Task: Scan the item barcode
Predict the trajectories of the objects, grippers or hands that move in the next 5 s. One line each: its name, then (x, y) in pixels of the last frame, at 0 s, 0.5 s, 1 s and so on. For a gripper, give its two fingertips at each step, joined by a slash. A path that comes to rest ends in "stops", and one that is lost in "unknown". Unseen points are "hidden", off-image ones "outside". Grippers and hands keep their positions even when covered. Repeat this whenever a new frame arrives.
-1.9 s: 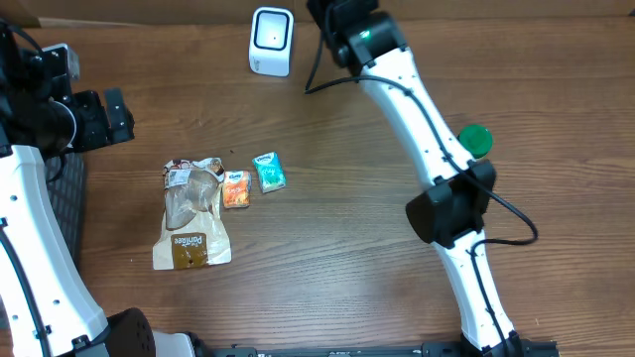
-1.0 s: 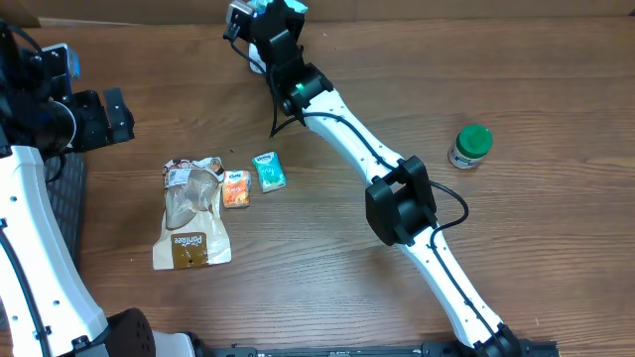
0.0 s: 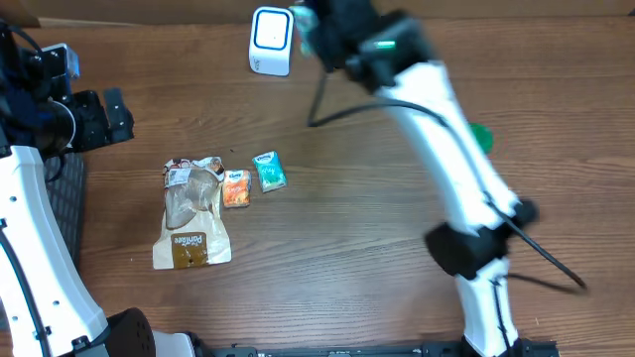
light teal wipes packet: (317, 31) (395, 108) (416, 144) (418, 141) (418, 142) (422, 153) (424, 158) stops
robot's right gripper: (344, 33)/(344, 33) (415, 119)/(415, 119) (437, 142)/(437, 142) (436, 139)/(436, 139) (434, 139)/(438, 140) (429, 127)/(442, 129) (385, 109)/(420, 104) (305, 129)/(330, 124) (295, 166)/(310, 162) (247, 171)/(260, 163) (253, 193)/(255, 192)

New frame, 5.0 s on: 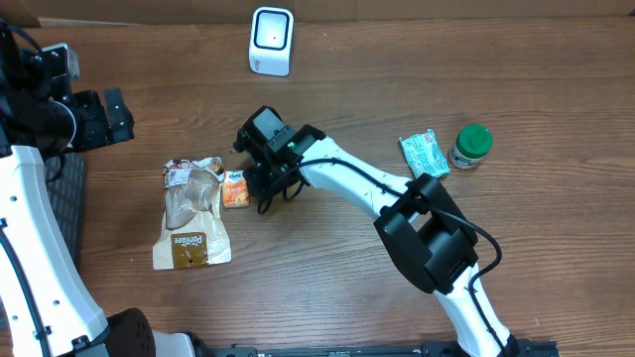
small teal tissue pack: hidden (269, 169) (270, 169) hidden hidden (270, 142) (270, 139) (273, 142) (283, 154) (317, 139) (345, 125)
robot's right gripper: (253, 193)/(255, 192) (287, 189)/(287, 189) (297, 175)/(297, 175) (245, 179)/(251, 176) (254, 191)/(261, 188) (277, 177)/(284, 176) (283, 136)/(300, 136) (267, 141)/(283, 143) (285, 156)/(285, 156) (312, 158)/(312, 158) (371, 118)/(371, 118)

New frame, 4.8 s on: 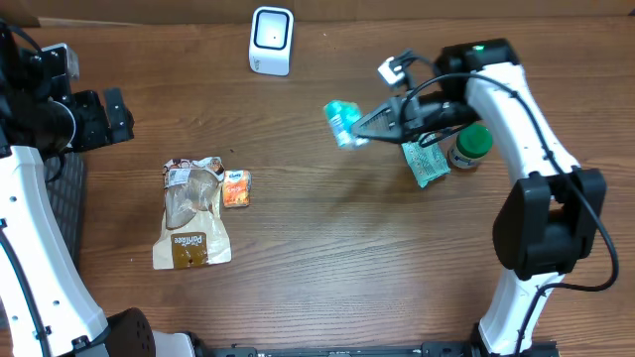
small teal tissue pack: (344, 124) (345, 127) (331, 79) (310, 3) hidden hidden (355, 62) (381, 95) (424, 150) (430, 155) (431, 155)
robot's right gripper: (355, 130)/(355, 130) (366, 123)/(366, 123) (347, 101)/(347, 101) (317, 2)/(317, 2) (286, 23)/(286, 23) (284, 42)/(284, 42) (323, 45)/(323, 45) (409, 107)/(409, 107) (425, 151)/(440, 154) (349, 122)/(380, 126) (245, 191)/(268, 187)

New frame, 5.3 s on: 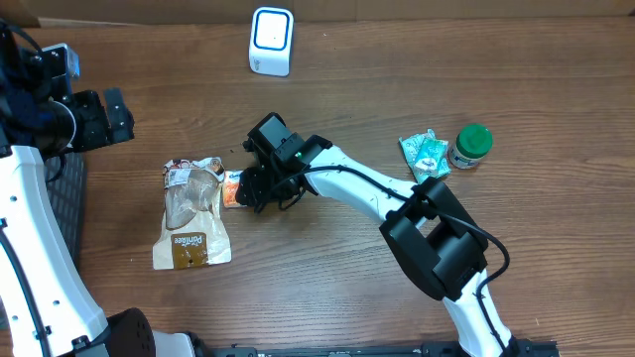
small orange tissue pack: (236, 188) (262, 194) (298, 201) hidden (296, 188) (296, 188) (296, 188) (299, 164) (338, 136) (343, 133) (343, 128)
robot's right gripper: (241, 200)/(258, 197) (245, 200)/(247, 200) (293, 209)/(301, 204) (294, 229)/(298, 228) (311, 163)/(317, 163) (306, 189)/(325, 192) (304, 201)/(304, 201) (307, 176)/(307, 176) (347, 153)/(347, 153) (353, 150)/(353, 150) (349, 146)/(349, 146)

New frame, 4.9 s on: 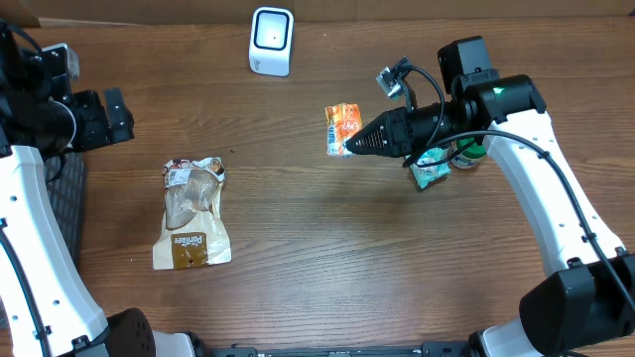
small orange tissue pack: (343, 130) (342, 120) (328, 32) hidden (292, 39) (327, 78) (363, 116) (385, 149) (404, 180) (415, 198) (415, 198)
robot's right gripper: (350, 147)/(350, 147) (348, 140)/(348, 140) (337, 53)/(337, 53) (305, 4)/(305, 4) (292, 28)/(292, 28) (298, 28)/(298, 28) (374, 128)/(374, 128) (426, 184)/(426, 184) (424, 167)/(454, 173) (348, 139)/(390, 141) (275, 172)/(313, 162)

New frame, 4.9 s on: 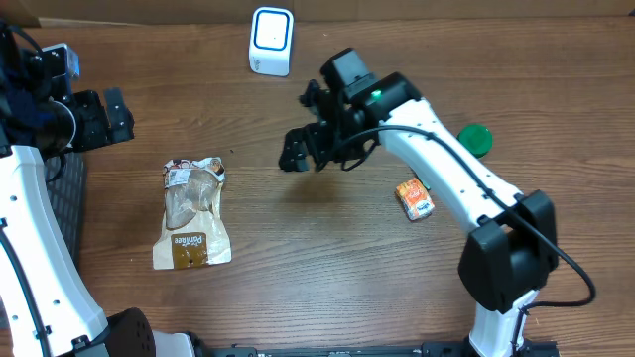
beige and brown snack pouch: (192, 213) (192, 213) (191, 213) (190, 213) (196, 209) (289, 197) (344, 189) (344, 189) (341, 188) (325, 182) (318, 174)
robot's right gripper: (286, 167)/(325, 158) (249, 183)/(283, 169) (208, 209)/(239, 191) (190, 212)/(215, 198) (222, 205)/(222, 205) (319, 184)/(319, 184) (358, 174)/(375, 173) (338, 194)/(369, 193) (343, 178)/(370, 183) (334, 181)/(343, 185) (333, 181)/(333, 182)

